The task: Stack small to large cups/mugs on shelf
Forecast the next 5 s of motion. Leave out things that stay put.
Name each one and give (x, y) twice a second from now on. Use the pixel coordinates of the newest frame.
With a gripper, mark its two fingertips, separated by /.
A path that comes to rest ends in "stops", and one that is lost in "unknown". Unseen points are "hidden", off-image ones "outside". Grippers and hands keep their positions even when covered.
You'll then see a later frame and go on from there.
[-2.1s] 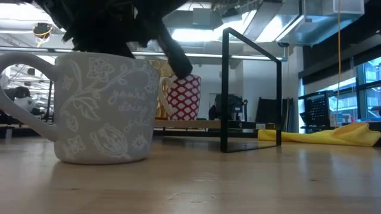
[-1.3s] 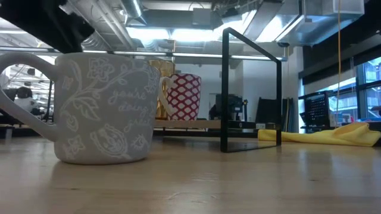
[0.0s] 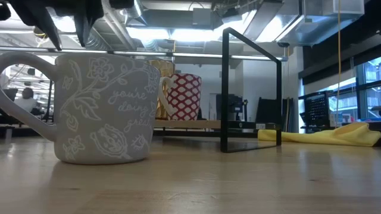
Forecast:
white floral mug: (100, 108) (100, 108) (121, 108) (135, 92) (175, 54) (191, 71) (199, 75) (207, 80) (211, 84) (214, 87) (217, 86)
robot's left gripper: (80, 46)/(60, 49) (66, 69)/(46, 72) (95, 99)/(82, 103) (109, 98)/(106, 99) (159, 48)/(157, 49) (174, 78)/(172, 78) (179, 77)/(178, 77) (187, 85)/(186, 86) (192, 89)/(191, 90) (193, 89)/(192, 89) (198, 85)/(195, 87)
robot's right gripper: outside outside outside outside outside outside outside (248, 6)/(248, 6) stops

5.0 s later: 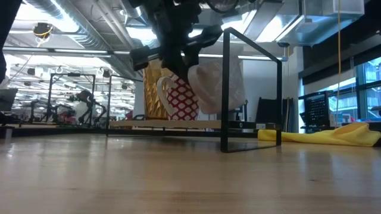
white floral mug: (217, 86) (217, 88) (218, 91) (218, 93) (218, 94) (218, 96) (226, 97) stops
robot's left gripper: (198, 86)/(196, 87) (198, 86)/(195, 87) (201, 90)/(198, 92) (200, 91)/(197, 93) (203, 90)/(196, 92) (202, 87)/(195, 91) (212, 57)/(205, 60) (189, 29)/(187, 27) (171, 39)/(176, 35) (183, 73)/(190, 69) (193, 72)/(201, 67)
robot's right gripper: (249, 6)/(250, 7) (250, 6)/(251, 7) (252, 7)/(253, 8) (251, 7)/(253, 8) (249, 6)/(256, 12) (250, 7)/(258, 14) (252, 9)/(258, 14) (253, 21)/(254, 21) (242, 47)/(242, 47) (230, 75)/(230, 75) (227, 89)/(227, 89)

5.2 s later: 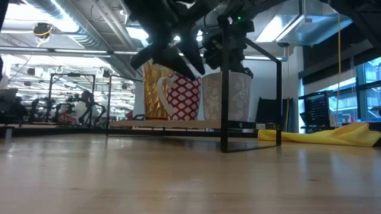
robot's left gripper: (195, 76)/(203, 72) (200, 80)/(208, 75) (204, 82)/(212, 76) (207, 68)/(215, 61) (212, 65)/(220, 57) (205, 65)/(213, 58) (211, 58)/(220, 51) (217, 55)/(225, 49) (227, 55)/(235, 48) (217, 77)/(224, 71) (218, 75)/(225, 69)
robot's right gripper: (223, 87)/(223, 87) (229, 104)/(229, 105) (237, 105)/(237, 105) (238, 96)/(238, 96) (245, 94)/(245, 94) (249, 93)/(249, 93) (248, 92)/(248, 92) (246, 92)/(246, 92) stops

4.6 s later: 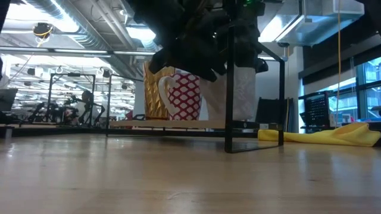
robot's left gripper: (215, 79)/(222, 73) (219, 69)/(226, 62) outside (169, 37)/(173, 28) (193, 53)/(199, 43) (199, 62)/(205, 53) (202, 67)/(208, 58) (203, 70)/(209, 63) (196, 70)/(202, 62) (204, 62)/(210, 54) (208, 75)/(214, 67)
robot's right gripper: (244, 91)/(244, 91) (244, 93)/(244, 93) (227, 77)/(228, 78) (217, 4)/(218, 5) outside/(232, 1) outside/(233, 1) outside/(233, 1) outside/(233, 2) (235, 2)/(236, 4) stops

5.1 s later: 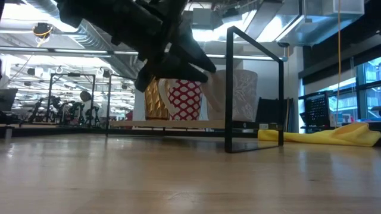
robot's left gripper: (207, 78)/(213, 70) (207, 76)/(213, 68) (205, 77)/(211, 70) outside outside outside outside (102, 4)/outside (102, 33)/(99, 26) (96, 43)/(91, 36) (97, 48)/(92, 42)
robot's right gripper: (235, 2)/(236, 4) (236, 3)/(237, 5) (238, 4)/(239, 6) outside outside outside outside outside outside (294, 19)/(291, 21) (313, 31)/(308, 33)

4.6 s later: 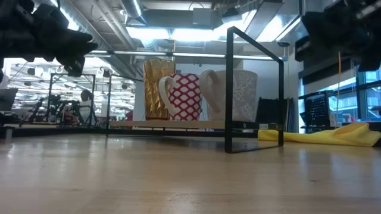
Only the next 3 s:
robot's right gripper: (301, 19)/(298, 22) (312, 38)/(308, 39) (312, 43)/(307, 45) stops

